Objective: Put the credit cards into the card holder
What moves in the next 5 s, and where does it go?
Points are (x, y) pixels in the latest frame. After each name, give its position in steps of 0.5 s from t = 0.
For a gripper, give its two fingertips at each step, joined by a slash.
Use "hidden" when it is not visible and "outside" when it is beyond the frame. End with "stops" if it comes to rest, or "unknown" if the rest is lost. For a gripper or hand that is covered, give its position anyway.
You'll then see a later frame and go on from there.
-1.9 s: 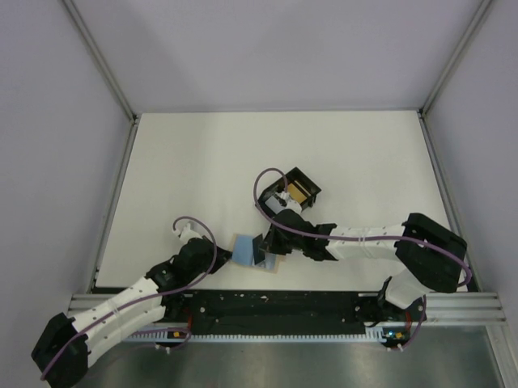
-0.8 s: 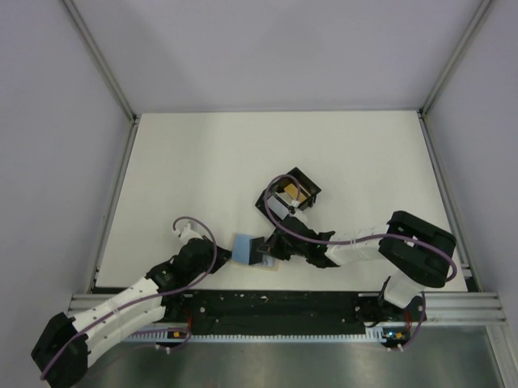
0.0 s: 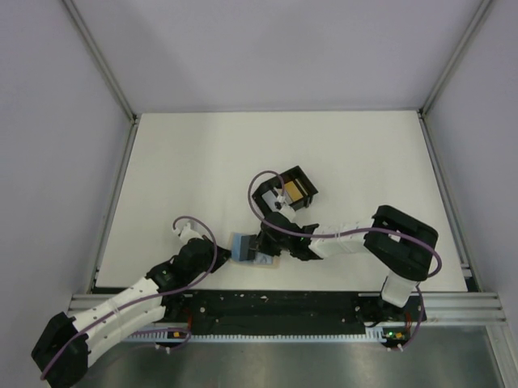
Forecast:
beige card holder with blue lining: (256, 251) (256, 251) (256, 251) (256, 251) (258, 252) (268, 253) (278, 254) stops
robot's left gripper: (231, 253)/(231, 253) (232, 253)/(232, 253) (232, 253)/(232, 253) (231, 253)/(231, 253) (234, 241)/(234, 241) (243, 252)/(249, 253) (261, 252)/(269, 255) (282, 261)/(287, 263) (288, 272)/(289, 273) (290, 274)/(290, 274) (288, 260)/(294, 263)
robot's right gripper: (251, 246)/(252, 247) (254, 244)/(267, 246) (243, 249)/(255, 250) (240, 249)/(251, 249) (256, 233)/(269, 232) (273, 250)/(286, 247) (279, 251)/(293, 248) (294, 249)/(308, 248) (297, 251)/(310, 251) (296, 252)/(302, 253) (306, 250)/(306, 250)

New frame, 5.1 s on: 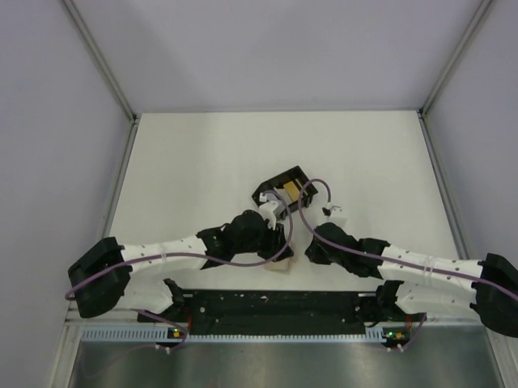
robot's left gripper: (287, 251)/(292, 253) (271, 257)/(275, 259) (277, 257)/(280, 258) stops
robot's right gripper: (307, 251)/(307, 251) (303, 254)/(304, 254) (301, 255)/(302, 255) (297, 253)/(298, 253) (293, 252)/(294, 252) (294, 248)/(294, 248) (300, 254)/(300, 254) (298, 254)/(298, 254) (296, 253)/(296, 253) (293, 251)/(293, 251) (291, 248)/(291, 248)

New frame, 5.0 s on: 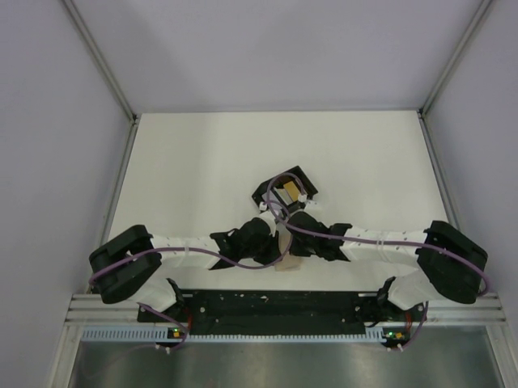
robot's left gripper: (281, 258)/(282, 258) (280, 257)/(280, 258) (279, 257)/(280, 258) (279, 257)/(280, 258) (279, 257)/(280, 258) (277, 259)/(279, 259) (285, 249)/(287, 250) (289, 252)/(290, 253) stops
robot's right gripper: (291, 248)/(291, 248) (290, 248)/(290, 248) (291, 249)/(291, 249) (291, 249)/(291, 249) (291, 248)/(292, 248) (309, 252)/(309, 252) (312, 248)/(312, 248) (311, 253)/(312, 253) (307, 251)/(308, 251) (302, 251)/(302, 251) (301, 251)/(301, 251)

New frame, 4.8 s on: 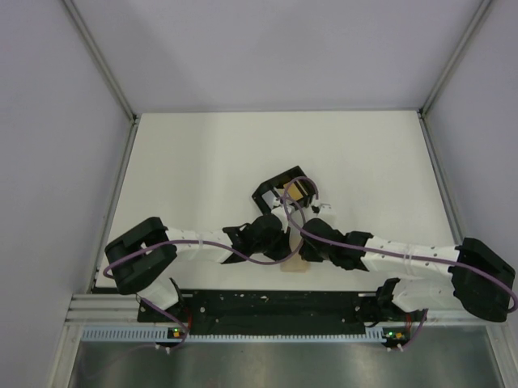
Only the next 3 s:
robot's right gripper: (300, 250)/(301, 250) (301, 251)/(302, 252) (302, 252)/(303, 252) (303, 252)/(303, 252) (301, 250)/(302, 250) (301, 249)/(301, 249) (307, 227)/(311, 228)

